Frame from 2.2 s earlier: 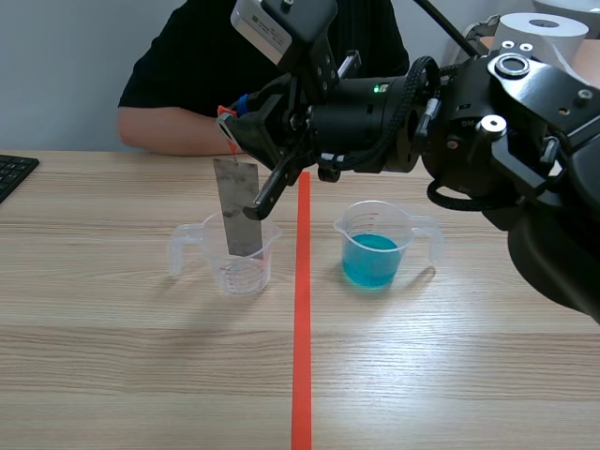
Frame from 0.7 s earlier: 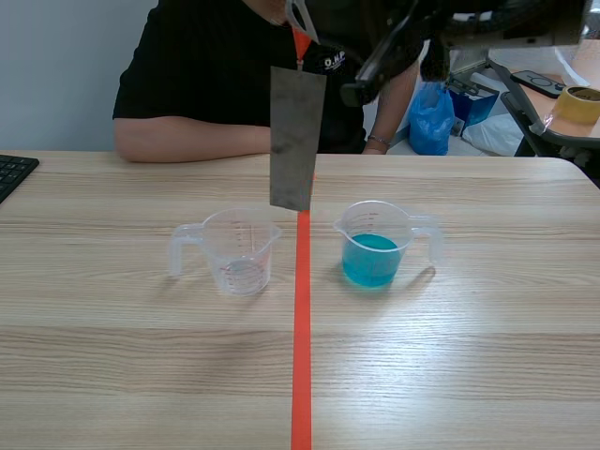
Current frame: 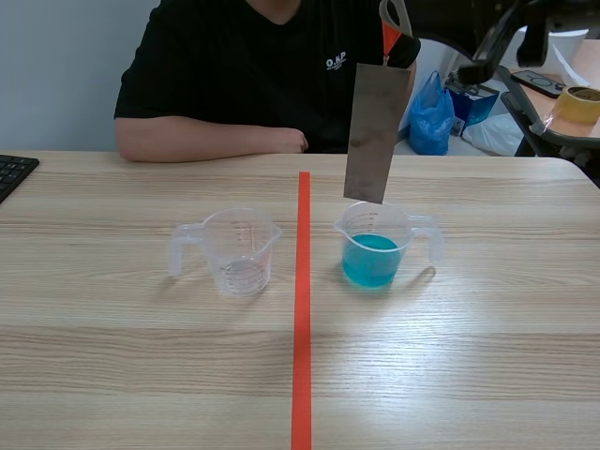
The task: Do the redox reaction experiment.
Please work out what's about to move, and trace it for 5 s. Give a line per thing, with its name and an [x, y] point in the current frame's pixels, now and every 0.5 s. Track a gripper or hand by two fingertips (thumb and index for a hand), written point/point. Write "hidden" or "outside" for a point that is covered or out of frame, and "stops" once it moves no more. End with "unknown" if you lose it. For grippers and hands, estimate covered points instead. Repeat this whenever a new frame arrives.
metal strip with red clip: [377, 126] [391, 137] [402, 146] stops
human hand: [303, 140]/[305, 147] [305, 133]/[305, 141] stops
robot's left gripper: outside outside outside outside [53, 282]/[53, 282] [226, 228]/[226, 228] [318, 209]/[318, 209] [343, 206]/[343, 206] [352, 187]/[352, 187] [349, 193]/[349, 193] [348, 194]/[348, 194]
robot's right gripper: outside [428, 26]/[429, 25] stops

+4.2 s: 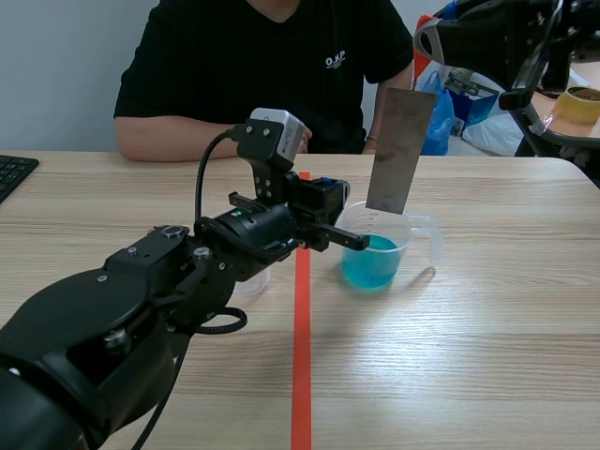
metal strip with red clip: [401, 143] [401, 143] [401, 143] [401, 143] [401, 143] [405, 144] [413, 146] [421, 149] [423, 153] [419, 159] [416, 165]
robot's left gripper: [351, 190]/[351, 190] [349, 194]/[349, 194] [350, 193]/[350, 193] [350, 194]/[350, 194] [348, 196]/[348, 196] [178, 221]/[178, 221] [61, 391]/[61, 391] outside outside stops
robot's right gripper: [432, 27]/[433, 25] [432, 26]/[433, 25] [432, 26]/[433, 25] [432, 26]/[433, 25] [432, 26]/[433, 25] [432, 26]/[433, 25] [432, 27]/[433, 25] [459, 25]/[460, 23] [453, 59]/[454, 58] [446, 80]/[447, 78] [444, 67]/[445, 66]

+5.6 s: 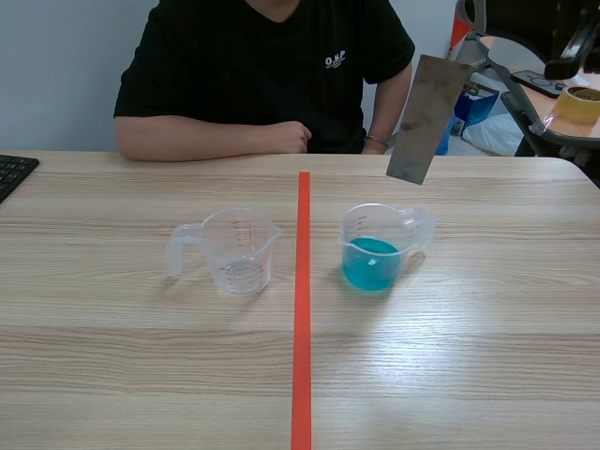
metal strip with red clip: [429, 112] [424, 110] [422, 111] [404, 128] [383, 141] [389, 156] [391, 205] [380, 217] stops
robot's right gripper: outside outside outside [445, 7]/[447, 6] [422, 24]/[423, 23] [430, 46]/[431, 45] [409, 120]/[411, 119] [397, 143]/[398, 142] stops

